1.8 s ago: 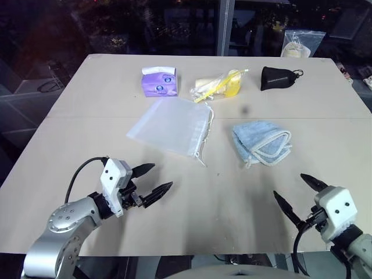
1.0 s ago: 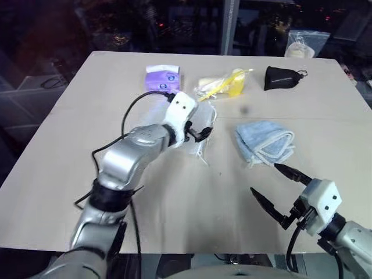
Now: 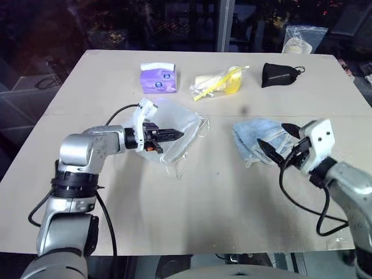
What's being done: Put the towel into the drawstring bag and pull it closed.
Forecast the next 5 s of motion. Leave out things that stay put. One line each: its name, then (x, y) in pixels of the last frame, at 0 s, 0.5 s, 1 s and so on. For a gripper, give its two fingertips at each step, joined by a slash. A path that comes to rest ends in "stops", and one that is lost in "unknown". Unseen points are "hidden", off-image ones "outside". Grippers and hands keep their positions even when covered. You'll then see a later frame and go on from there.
translucent white drawstring bag: (164, 129) (163, 132) (162, 134) (159, 135) (155, 130) (145, 119) (148, 113) (180, 90) (183, 94) (180, 105) (180, 117)
light blue towel: (262, 141) (260, 143) (257, 145) (216, 148) (187, 149) (184, 150) (182, 145) (190, 115) (192, 114) (194, 120) (198, 129)
left gripper: (184, 135)/(183, 133) (183, 136)/(183, 134) (183, 137)/(183, 135) (182, 141)/(181, 139) (184, 140)/(184, 138) (181, 144)/(181, 142) (181, 140)/(180, 138) (197, 143)/(196, 142) (203, 141)/(202, 139) (206, 137)/(205, 134) (210, 135)/(209, 133)
right gripper: (257, 139)/(281, 124) (257, 141)/(271, 132) (257, 142)/(262, 140) (217, 146)/(220, 144) (185, 147)/(187, 146) (180, 148)/(182, 147) (183, 143)/(184, 140) (198, 123)/(200, 120) (201, 126)/(203, 122) (201, 134)/(203, 130) (202, 146)/(205, 139)

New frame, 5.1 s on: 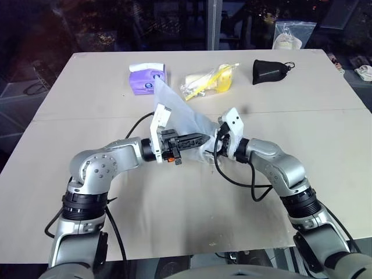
translucent white drawstring bag: (183, 121) (184, 114) (186, 114) (199, 112) (198, 112) (198, 112) (198, 112) (198, 112) (204, 106) (204, 104) (196, 106)
light blue towel: (202, 134) (196, 122) (196, 123) (207, 123) (206, 123) (206, 123) (206, 123) (206, 122) (207, 117) (208, 112) (204, 114)
left gripper: (210, 138)/(209, 136) (206, 127)/(205, 124) (204, 126)/(203, 124) (195, 119)/(194, 117) (203, 137)/(202, 135) (213, 145)/(212, 143) (216, 147)/(205, 130) (218, 140)/(211, 128) (201, 122)/(197, 118) (195, 111)/(192, 109) (198, 112)/(196, 110)
right gripper: (204, 150)/(207, 144) (200, 138)/(203, 133) (199, 138)/(202, 133) (213, 134)/(216, 129) (213, 136)/(216, 130) (213, 136)/(216, 130) (213, 137)/(216, 131) (213, 137)/(216, 131) (206, 127)/(216, 121) (206, 122)/(219, 114) (204, 123)/(215, 116)

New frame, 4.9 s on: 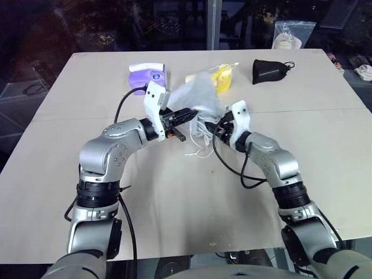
translucent white drawstring bag: (196, 105) (191, 113) (185, 116) (184, 116) (184, 116) (184, 116) (185, 116) (184, 117) (183, 118) (188, 112) (199, 103)
light blue towel: (205, 114) (197, 118) (190, 119) (189, 118) (189, 118) (188, 119) (189, 119) (189, 121) (188, 123) (192, 118) (199, 109)
left gripper: (199, 112)/(197, 110) (189, 113)/(188, 111) (180, 108)/(179, 107) (176, 105)/(175, 103) (174, 105)/(173, 103) (174, 106)/(174, 104) (177, 107)/(176, 105) (174, 125)/(170, 120) (171, 146)/(163, 137) (132, 121)/(130, 116) (73, 86)/(71, 79)
right gripper: (205, 122)/(216, 116) (203, 127)/(213, 121) (205, 135)/(213, 127) (213, 135)/(222, 126) (211, 137)/(221, 129) (216, 130)/(226, 123) (214, 124)/(218, 121) (216, 120)/(218, 118) (218, 116)/(220, 114) (250, 102)/(253, 100) (299, 81)/(301, 79)

